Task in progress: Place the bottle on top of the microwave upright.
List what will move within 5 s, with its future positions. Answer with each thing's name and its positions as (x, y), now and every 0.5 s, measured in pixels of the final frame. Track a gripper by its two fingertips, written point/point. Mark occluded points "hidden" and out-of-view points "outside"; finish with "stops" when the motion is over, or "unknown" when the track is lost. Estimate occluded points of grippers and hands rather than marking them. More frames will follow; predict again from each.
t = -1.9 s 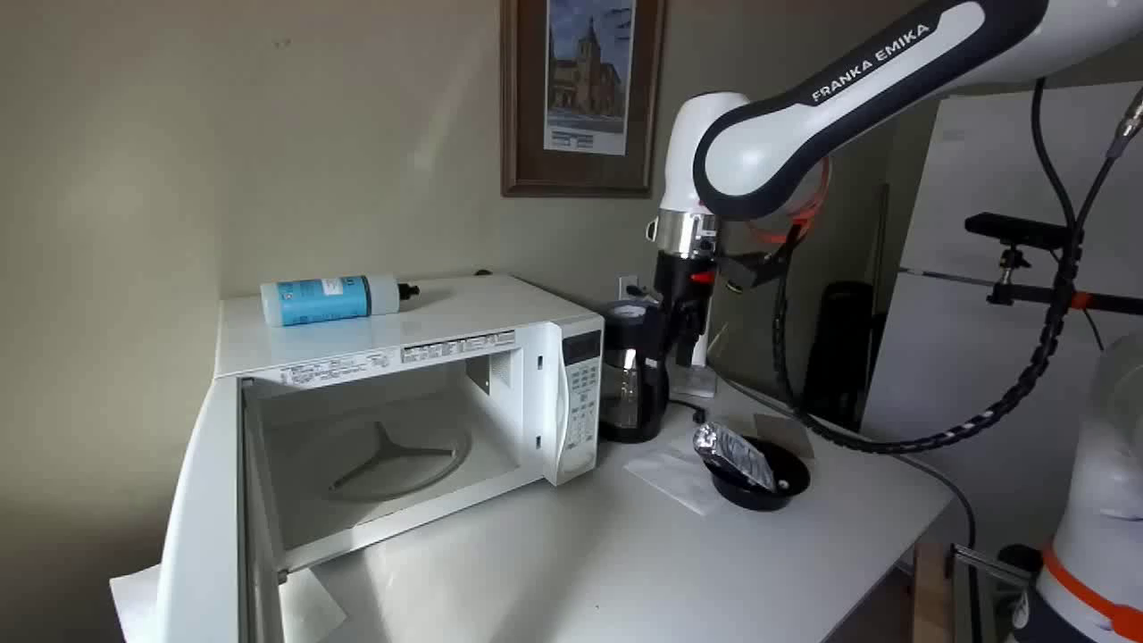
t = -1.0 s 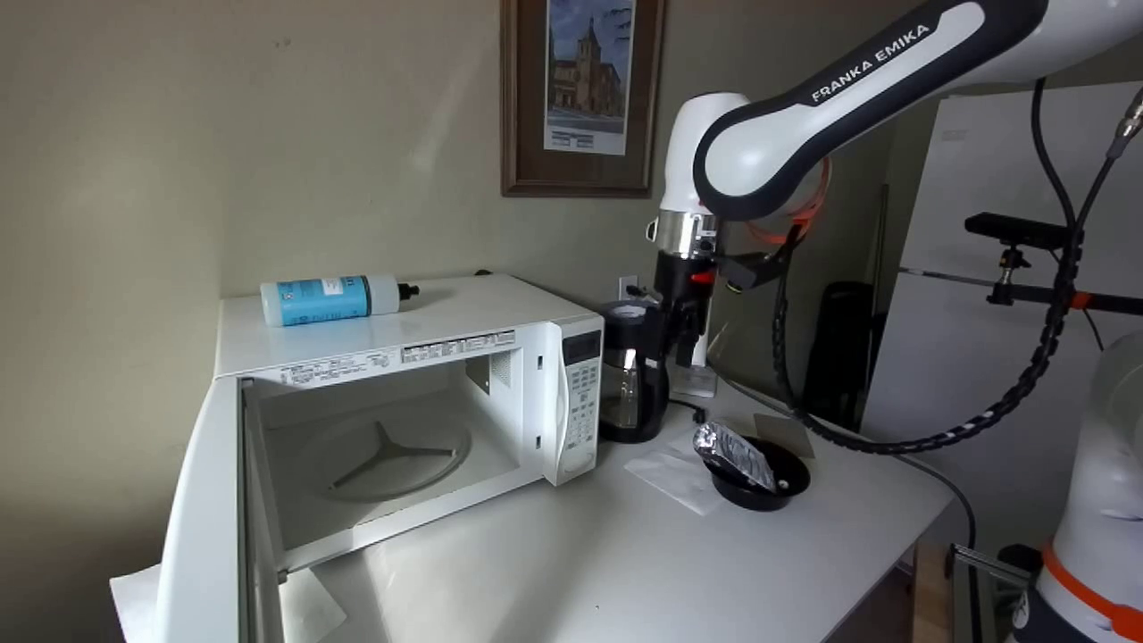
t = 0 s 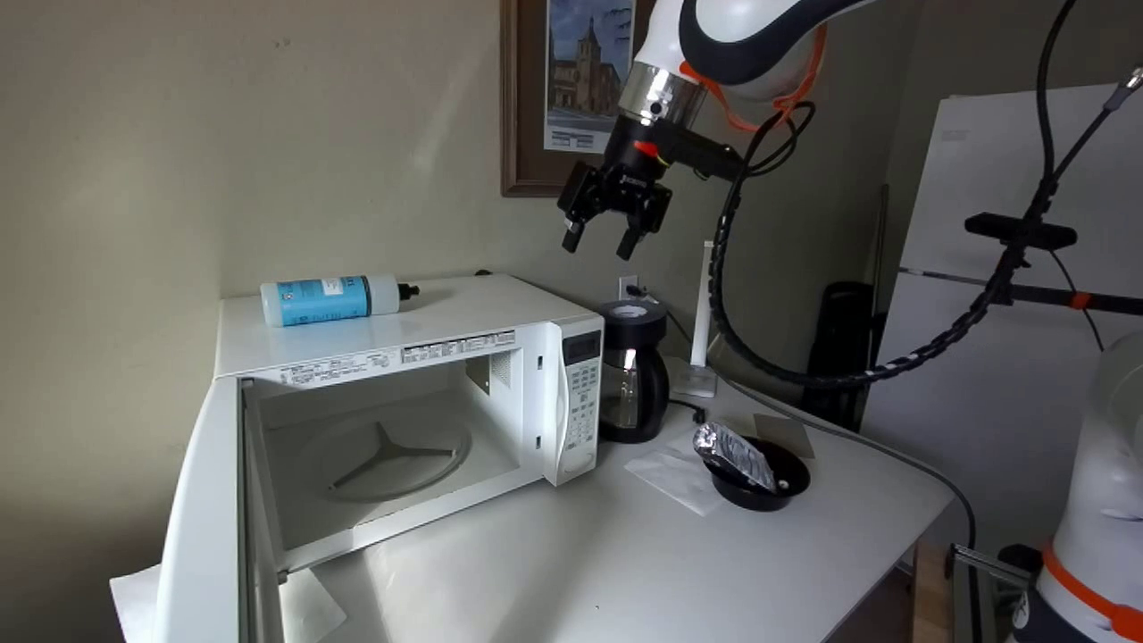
gripper: (621, 258)/(572, 252) (617, 254)/(566, 246) (536, 224)/(478, 198) (481, 228)/(431, 198) (470, 233)/(425, 202) (441, 254)/(404, 224) (448, 261)/(417, 231) (435, 278)/(411, 249) (413, 284)/(396, 261) (404, 295)/(390, 277) (407, 300)/(396, 286)

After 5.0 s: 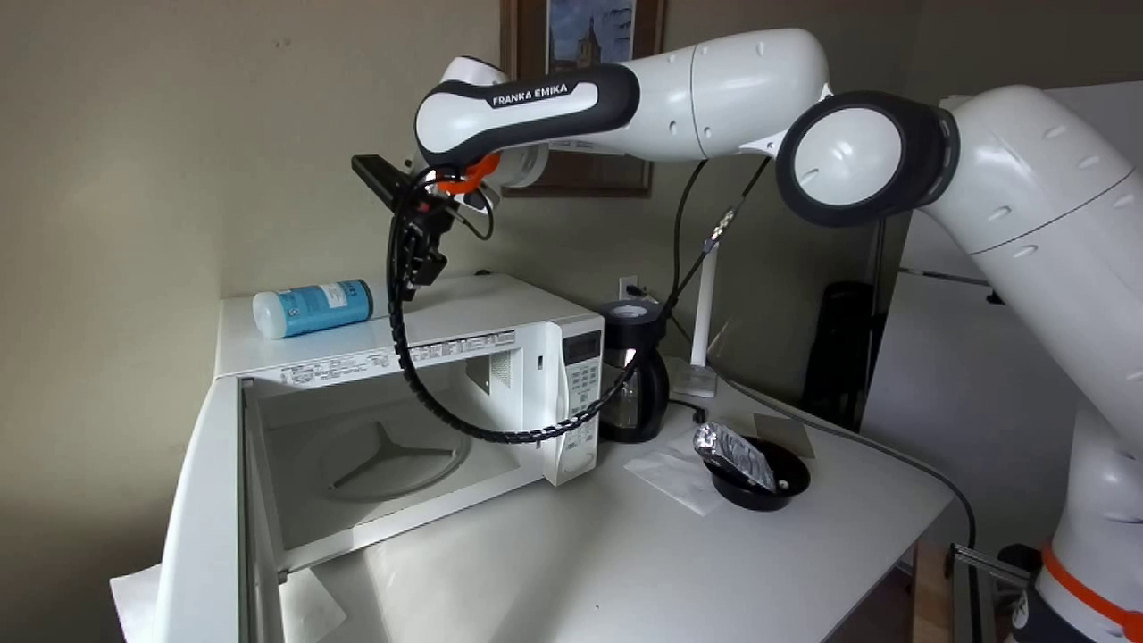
white bottle with blue label: (329, 305) (329, 303) (347, 288) (422, 246) (508, 210) (549, 208) (559, 207) (560, 206) (561, 202) (548, 214) (548, 212)
gripper: (407, 300)/(396, 286) (411, 312)/(401, 302) (416, 287)/(407, 279) (477, 213)/(462, 207) (552, 162)/(536, 161) (575, 146)/(560, 148) (577, 141)/(563, 143) (578, 141)/(563, 143) (581, 135)/(567, 135) (570, 146)/(557, 146) (571, 145)/(557, 145)

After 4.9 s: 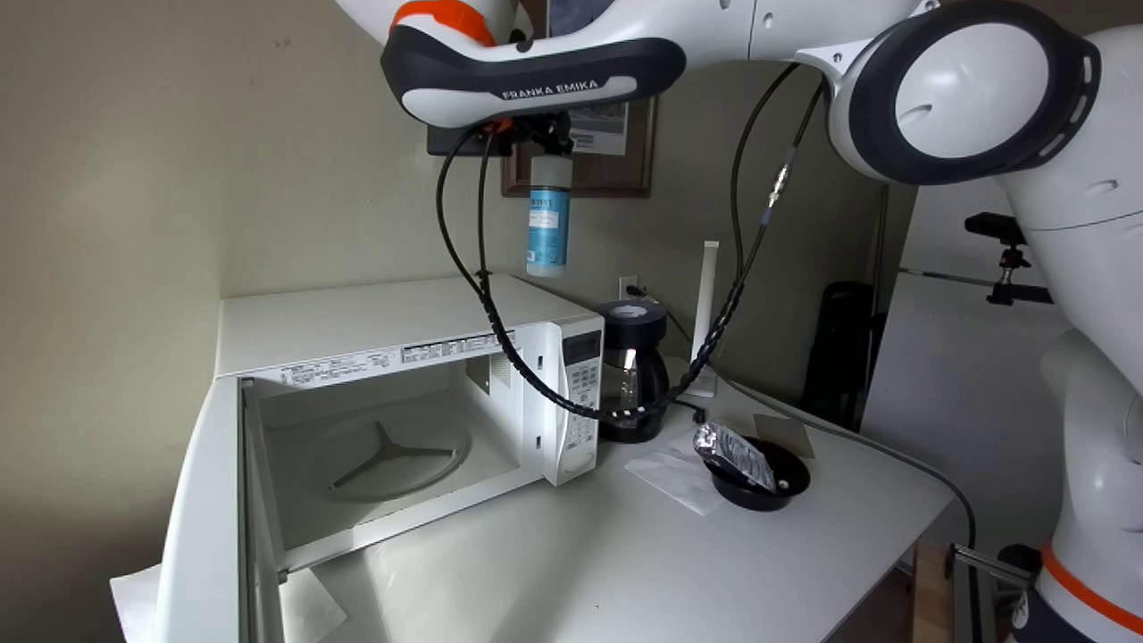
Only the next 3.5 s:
white bottle with blue label: (548, 213) (543, 210) (529, 210) (511, 218) (508, 237) (510, 250) stops
gripper: (571, 145)/(557, 145) (570, 144)/(556, 144) (551, 139)/(537, 139) (528, 153)/(513, 152) (526, 177)/(511, 175) (535, 185)/(509, 180) (550, 166)/(505, 158) (548, 127)/(492, 129)

